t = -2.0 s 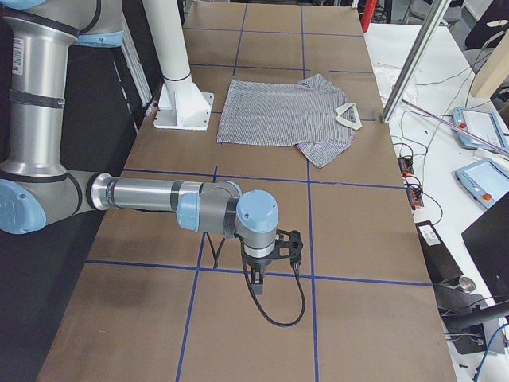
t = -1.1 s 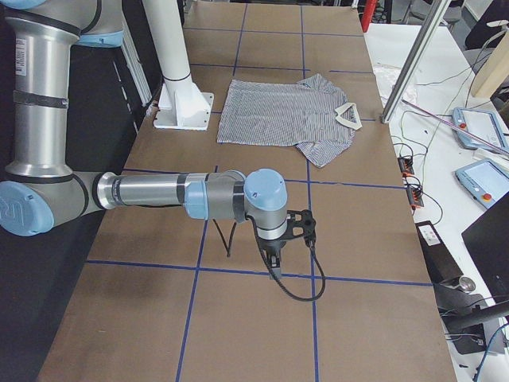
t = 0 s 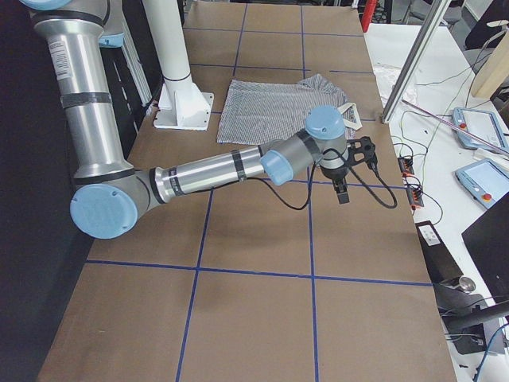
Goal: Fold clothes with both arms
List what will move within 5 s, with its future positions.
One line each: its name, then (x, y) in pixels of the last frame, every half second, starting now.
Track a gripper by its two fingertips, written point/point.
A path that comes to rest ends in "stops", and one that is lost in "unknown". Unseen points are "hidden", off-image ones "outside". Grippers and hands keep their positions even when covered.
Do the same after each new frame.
robot's right gripper: (337, 176)/(343, 201) (342, 138)/(342, 156) (336, 147)/(335, 160) (328, 154)/(327, 164) (324, 158)/(323, 168) (321, 160)/(321, 168) (322, 165)/(322, 166) (324, 149)/(324, 149) (326, 129)/(326, 129) (327, 126)/(327, 126) (327, 123)/(327, 124)

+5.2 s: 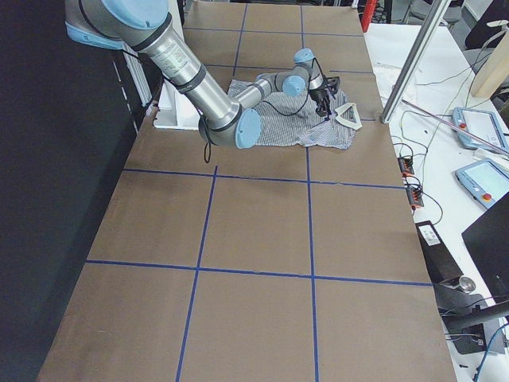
robot's left gripper: outside outside (321, 15)/(313, 21) (324, 44)/(323, 49) (325, 60)/(326, 66) (321, 71)/(321, 75) (319, 73)/(319, 78) (319, 75)/(319, 77) stops
robot's right gripper: (329, 116)/(328, 120) (340, 100)/(338, 112) (341, 108)/(341, 122) (342, 128)/(346, 145) (337, 135)/(341, 153) (336, 137)/(340, 155) stops

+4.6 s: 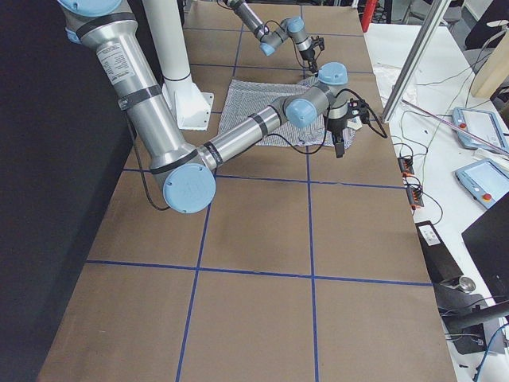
robot's left gripper: (318, 76)/(318, 79) (318, 77)/(318, 77) (318, 78)/(318, 78) (317, 96)/(317, 96) (315, 93)/(315, 98) (306, 78)/(304, 87) (275, 74)/(273, 81) (249, 76)/(247, 83) (236, 81)/(236, 86) stops
robot's right gripper: (335, 139)/(339, 157) (335, 139)/(339, 157) (335, 139)/(339, 157) (335, 140)/(339, 158) (334, 138)/(338, 156) (317, 125)/(317, 142) (267, 110)/(263, 126) (234, 110)/(229, 123) (229, 110)/(224, 124) stops

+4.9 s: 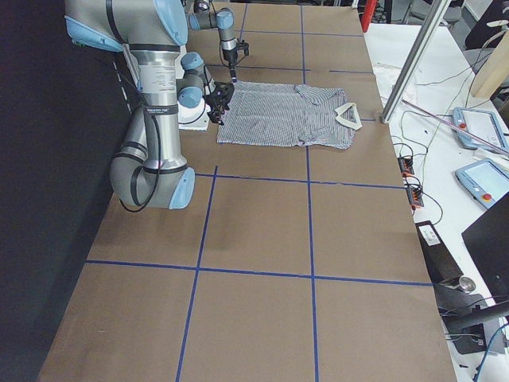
robot's right gripper: (228, 111)/(223, 125) (228, 112)/(222, 126) (228, 113)/(222, 126) (228, 112)/(222, 126) (228, 113)/(222, 126) (227, 119)/(221, 131) (224, 129)/(220, 138) (223, 132)/(219, 141) (223, 135)/(219, 143) stops

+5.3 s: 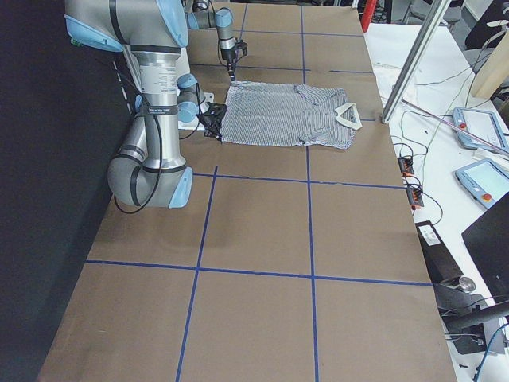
striped polo shirt: (287, 115) (285, 113) (282, 110) (281, 108) (290, 110) (299, 112) (302, 113) stops
robot's left gripper: (234, 83)/(234, 83) (233, 79)/(233, 79) (225, 54)/(225, 54) (242, 47)/(242, 47) (277, 43)/(277, 43) (305, 51)/(305, 51) (321, 66)/(321, 66) (324, 73)/(324, 73) (321, 73)/(320, 76) (306, 68)/(303, 75) (280, 77)/(279, 82)
robot's right gripper: (222, 138)/(220, 141) (223, 130)/(223, 130) (218, 109)/(218, 109) (233, 102)/(233, 102) (270, 101)/(269, 102) (301, 112)/(301, 113) (324, 131)/(324, 131) (328, 140)/(328, 141) (328, 136)/(325, 142) (326, 129)/(325, 144) (324, 128)/(323, 143)

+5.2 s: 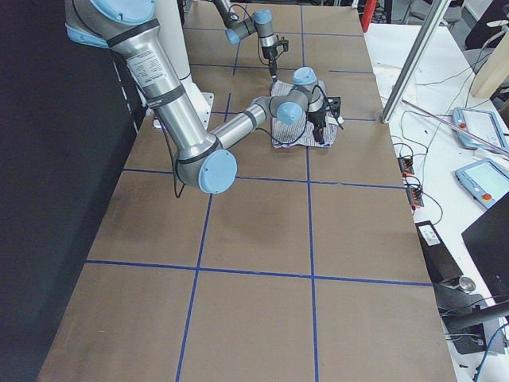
striped polo shirt: (304, 115) (304, 115) (304, 115) (304, 115) (305, 115) (314, 108) (323, 101) stops
robot's left gripper: (277, 79)/(276, 83) (275, 81)/(275, 85) (274, 84)/(273, 87) (274, 85)/(274, 87) (277, 83)/(277, 83) (302, 72)/(302, 72) (338, 71)/(338, 71) (347, 64)/(346, 68) (345, 54)/(341, 65) stops
robot's right gripper: (324, 128)/(322, 144) (324, 129)/(322, 145) (323, 131)/(321, 146) (323, 132)/(321, 147) (323, 132)/(321, 148) (323, 133)/(321, 149) (323, 134)/(321, 149) (319, 130)/(316, 145) (326, 113)/(321, 126) (330, 114)/(327, 123) (329, 118)/(326, 126)

